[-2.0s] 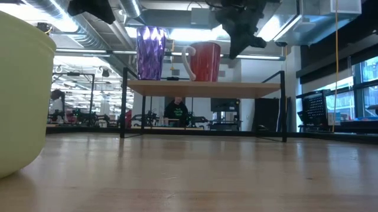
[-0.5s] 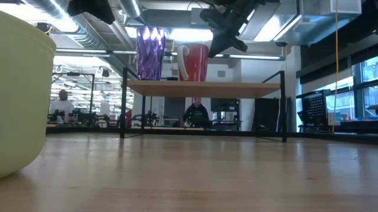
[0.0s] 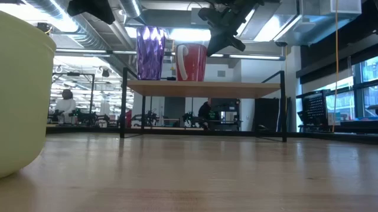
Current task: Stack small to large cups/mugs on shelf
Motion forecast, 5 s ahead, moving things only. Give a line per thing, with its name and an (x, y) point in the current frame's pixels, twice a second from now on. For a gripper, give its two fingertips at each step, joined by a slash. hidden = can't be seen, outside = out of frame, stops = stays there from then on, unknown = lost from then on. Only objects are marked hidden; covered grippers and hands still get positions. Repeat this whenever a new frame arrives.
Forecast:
blue and white floral mug: hidden hidden hidden hidden hidden hidden hidden hidden hidden (46, 102) (95, 103)
robot's left gripper: (112, 24)/(113, 22) (112, 24)/(113, 22) (112, 24)/(113, 22) (106, 25)/(108, 23) (93, 10)/(92, 7) (38, 37)/(37, 31) (13, 51)/(11, 43) outside outside (38, 80)/(39, 80) (91, 82)/(92, 82)
robot's right gripper: (206, 55)/(206, 55) (200, 54)/(200, 54) (197, 52)/(198, 52) (205, 54)/(205, 54) (230, 22)/(232, 24) (244, 6)/(245, 8) outside/(251, 7) outside/(251, 8) (248, 0)/(252, 8) outside outside

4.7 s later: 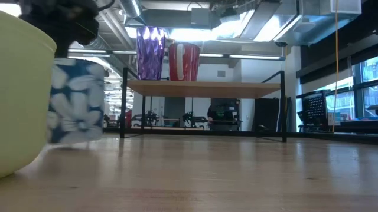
blue and white floral mug: (70, 101) (111, 105) (137, 108) (141, 109) (135, 107) (161, 111) (162, 111) (163, 111) (167, 111) (175, 111) (182, 112)
robot's left gripper: (61, 81)/(62, 81) (104, 85)/(105, 84) (124, 86)/(128, 84) (124, 84)/(128, 80) (104, 81)/(108, 77) (113, 75)/(117, 71) (111, 92)/(115, 89) (122, 99)/(124, 96) (134, 89)/(136, 85) (146, 95)/(147, 90) (156, 93)/(157, 88)

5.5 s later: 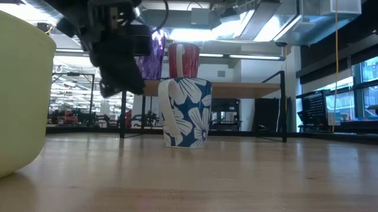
blue and white floral mug: (185, 112) (185, 112) (185, 112) (185, 112) (185, 112) (185, 112) (185, 112) (187, 112) (187, 112) (191, 112) (197, 112)
robot's left gripper: (140, 91)/(141, 86) (110, 37)/(110, 32) (90, 19)/(90, 13) (85, 18)/(85, 12) (76, 21)/(76, 15) (75, 21)/(75, 15) (76, 35)/(76, 30) (75, 42)/(76, 37) (73, 44)/(74, 39) stops
robot's right gripper: outside/(226, 1) (215, 19)/(222, 23) (228, 37)/(235, 39) (235, 66)/(242, 68) (205, 63)/(213, 66) (208, 79)/(214, 81) (206, 79)/(213, 81) (208, 88)/(215, 90) (208, 88)/(215, 91) (210, 96)/(217, 98) (213, 99)/(219, 101)

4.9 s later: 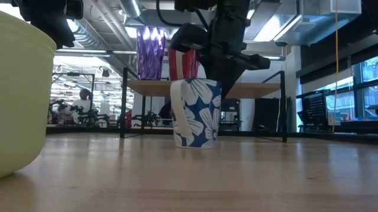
blue and white floral mug: (196, 112) (202, 112) (202, 112) (213, 87) (226, 55) (232, 38) (231, 44) (232, 52) (228, 58) (222, 62) (221, 63)
robot's right gripper: (213, 99)/(219, 101) (219, 100)/(221, 101) (219, 100)/(221, 100) (224, 81)/(226, 81) (243, 46)/(245, 47) (249, 30)/(250, 31) (242, 41)/(243, 42) (242, 49)/(243, 50) (234, 57)/(236, 58) (232, 58)/(234, 59) (227, 57)/(229, 58)

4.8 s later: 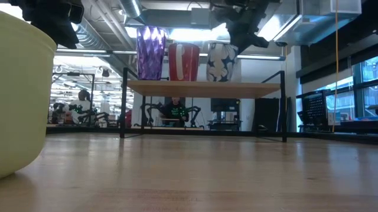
blue and white floral mug: (221, 63) (221, 63) (220, 63) (219, 65) (219, 65) (217, 65) stops
robot's left gripper: (75, 48)/(77, 44) (72, 56)/(73, 52) (80, 48)/(82, 44) (80, 48)/(82, 44) (80, 48)/(81, 44) (80, 49)/(82, 44) (80, 49)/(81, 45) (79, 51)/(80, 46) (82, 51)/(83, 47) stops
robot's right gripper: (229, 57)/(231, 58) (228, 58)/(230, 59) (227, 57)/(229, 59) (225, 56)/(231, 59) (225, 57)/(229, 59) (222, 57)/(223, 58) (218, 58)/(220, 59) (219, 51)/(220, 52) (207, 24)/(209, 26) (206, 32)/(212, 36) (197, 32)/(212, 41)

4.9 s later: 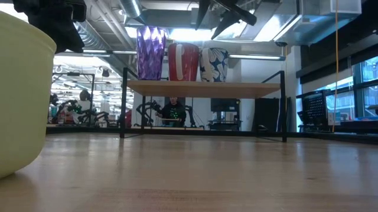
robot's left gripper: (82, 51)/(83, 47) (82, 51)/(82, 47) (80, 50)/(80, 46) (79, 50)/(79, 45) (79, 50)/(79, 45) (83, 51)/(83, 47) (90, 53)/(90, 50) stops
robot's right gripper: (197, 31)/(211, 39) (198, 33)/(213, 42) (198, 39)/(206, 44) (188, 32)/(196, 38) (187, 32)/(188, 32) (193, 28)/(193, 28) (197, 30)/(197, 30) (193, 41)/(194, 41) (196, 46)/(197, 46) (201, 51)/(201, 51) (206, 53)/(206, 53)

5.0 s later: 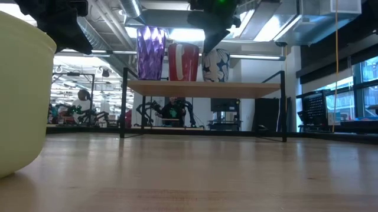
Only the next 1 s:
robot's left gripper: (91, 53)/(91, 50) (91, 53)/(91, 50) (97, 43)/(97, 39)
robot's right gripper: (206, 53)/(206, 53) (203, 47)/(204, 47) (209, 23)/(210, 23)

